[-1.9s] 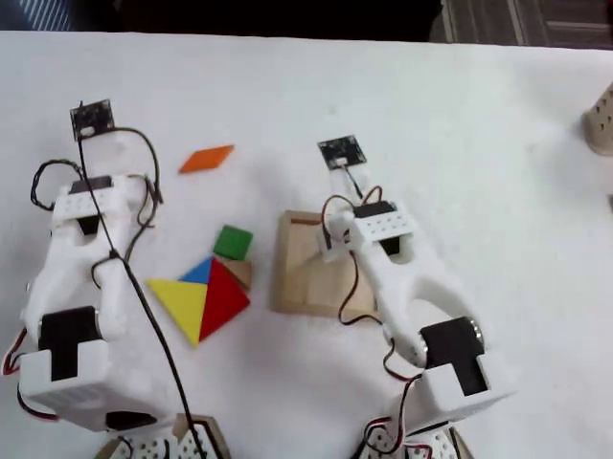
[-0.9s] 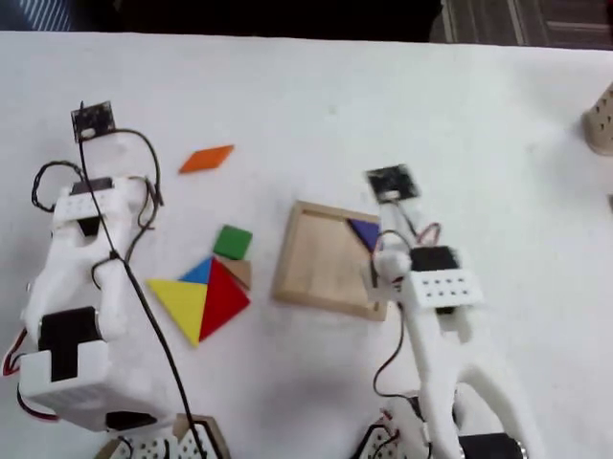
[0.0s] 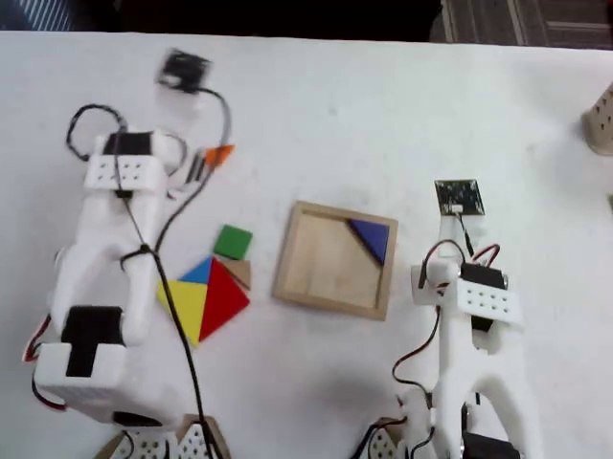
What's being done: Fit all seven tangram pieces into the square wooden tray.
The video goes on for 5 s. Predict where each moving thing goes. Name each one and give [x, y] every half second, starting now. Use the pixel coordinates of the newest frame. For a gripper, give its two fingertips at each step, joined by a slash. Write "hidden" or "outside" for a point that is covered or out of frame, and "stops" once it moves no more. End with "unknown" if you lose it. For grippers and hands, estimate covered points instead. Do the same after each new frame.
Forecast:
orange parallelogram: [206, 159] [206, 159] [206, 159] [196, 194] [188, 215] [187, 218] [187, 218] [187, 218] [187, 218] [184, 218] [176, 221]
left gripper: [186, 182]/[201, 186] [202, 156]/[226, 163] [203, 152]/[220, 154] [189, 177]/[205, 183] [178, 194]/[191, 199] [171, 196]/[186, 199] [173, 200]/[189, 199] [179, 207]/[196, 201] [185, 214]/[204, 203] [189, 218]/[207, 208] [179, 220]/[194, 212]
right gripper: [420, 297]/[434, 297] [420, 298]/[433, 298] [420, 296]/[433, 296] [415, 297]/[428, 296] [414, 297]/[427, 296] [413, 300]/[426, 298] [412, 301]/[425, 299] [409, 303]/[423, 301] stops

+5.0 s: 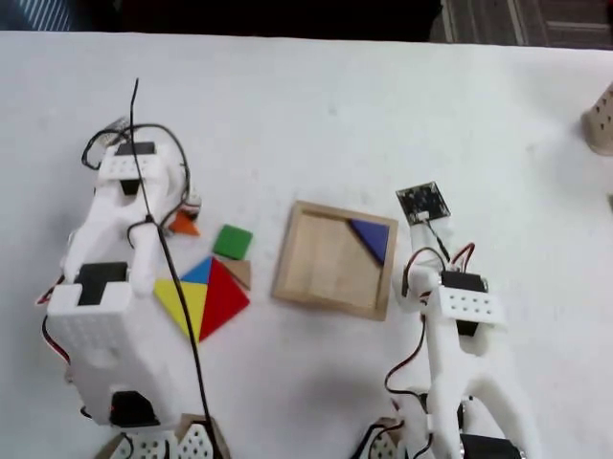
orange parallelogram: [176, 221] [186, 234] [191, 234] [194, 235] [196, 236] [213, 227] [268, 240] [333, 270] [335, 273] [336, 267] [336, 267]
left gripper: [179, 220]/[194, 212] [189, 234]/[209, 230] [188, 227]/[218, 219] [190, 227]/[220, 221] [195, 233]/[218, 233] [210, 223]/[230, 224] [262, 235]/[281, 238] [325, 267]/[346, 275] [324, 269]/[347, 277] [307, 261]/[326, 269] [294, 263]/[309, 267]
right gripper: [405, 305]/[419, 302] [405, 305]/[419, 302] [405, 305]/[419, 302] [405, 305]/[419, 302] [405, 305]/[419, 302] [408, 305]/[422, 302] [418, 306]/[431, 303] [428, 307]/[442, 305] stops

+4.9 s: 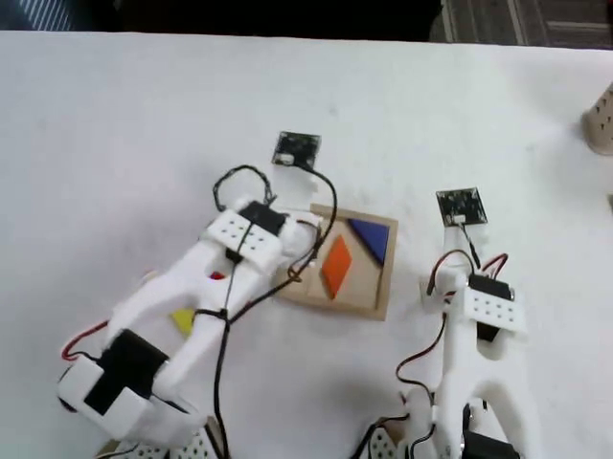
square wooden tray: [336, 260] [336, 260] [336, 260] [338, 261] [345, 265] [351, 269] stops
orange parallelogram: [336, 267] [336, 267] [340, 268] [357, 274] [372, 277] [386, 280] stops
left gripper: [292, 262]/[306, 266] [303, 268]/[317, 271] [317, 267]/[330, 272] [341, 278]/[353, 284] [354, 281]/[367, 287] [368, 284]/[380, 291] [288, 264]/[303, 270] [242, 263]/[257, 267] [217, 265]/[233, 270] [202, 264]/[220, 267] [194, 265]/[215, 269]

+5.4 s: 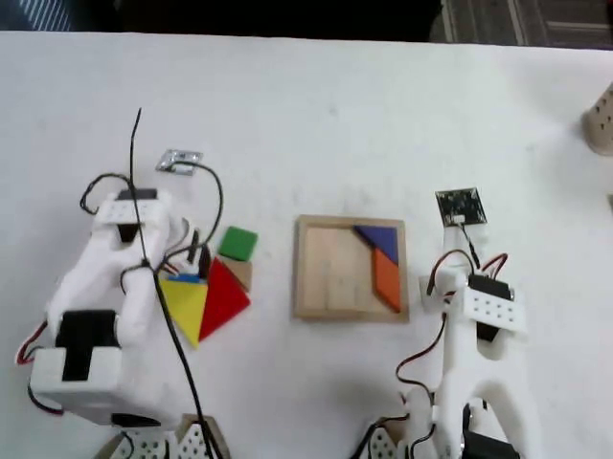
small blue triangle: [190, 273] [187, 273] [172, 268] [158, 263] [148, 262] [144, 267] [140, 272] [138, 274] [138, 280] [139, 287] [139, 290]
left gripper: [183, 271]/[204, 274] [182, 270]/[203, 273] [167, 261]/[188, 261] [153, 253]/[172, 249] [143, 249]/[161, 243] [140, 253]/[157, 247] [137, 257]/[153, 251] [138, 258]/[155, 252] [142, 263]/[171, 257] [136, 271]/[173, 264] [111, 280]/[150, 277]

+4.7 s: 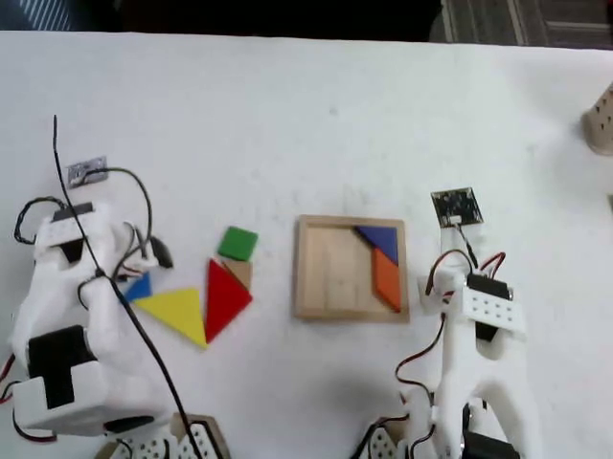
small blue triangle: [139, 290] [139, 290] hidden [132, 284] [124, 280] [120, 277] [114, 279] [116, 278] stops
left gripper: [132, 274]/[170, 266] [97, 284]/[137, 284] [138, 295]/[171, 295] [150, 284]/[176, 286] [139, 274]/[166, 273] [130, 265]/[158, 262] [119, 271]/[144, 263] [115, 273]/[138, 263] [118, 273]/[142, 264] stops

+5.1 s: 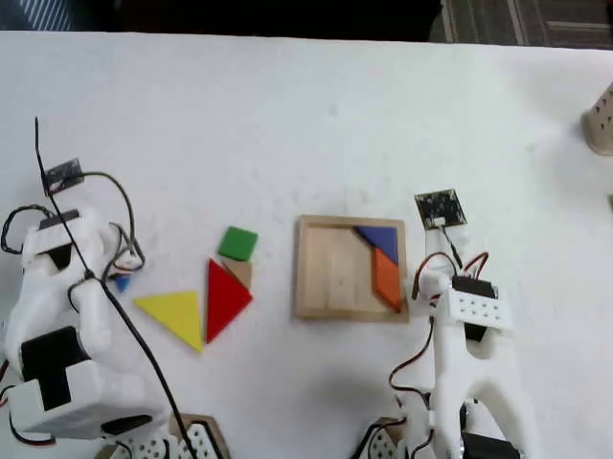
left gripper: [120, 273]/[139, 267] [121, 273]/[141, 267] [126, 271]/[147, 266] [144, 268]/[163, 265] [200, 270]/[214, 272] [296, 281]/[305, 290] [318, 280]/[326, 290] [319, 269]/[331, 281] [319, 272]/[337, 289] [322, 276]/[332, 285] [326, 265]/[336, 273]
right gripper: [417, 311]/[430, 308] [417, 311]/[430, 308] [417, 311]/[430, 308] [418, 311]/[431, 308] [430, 312]/[443, 311] [454, 315]/[467, 316] stops

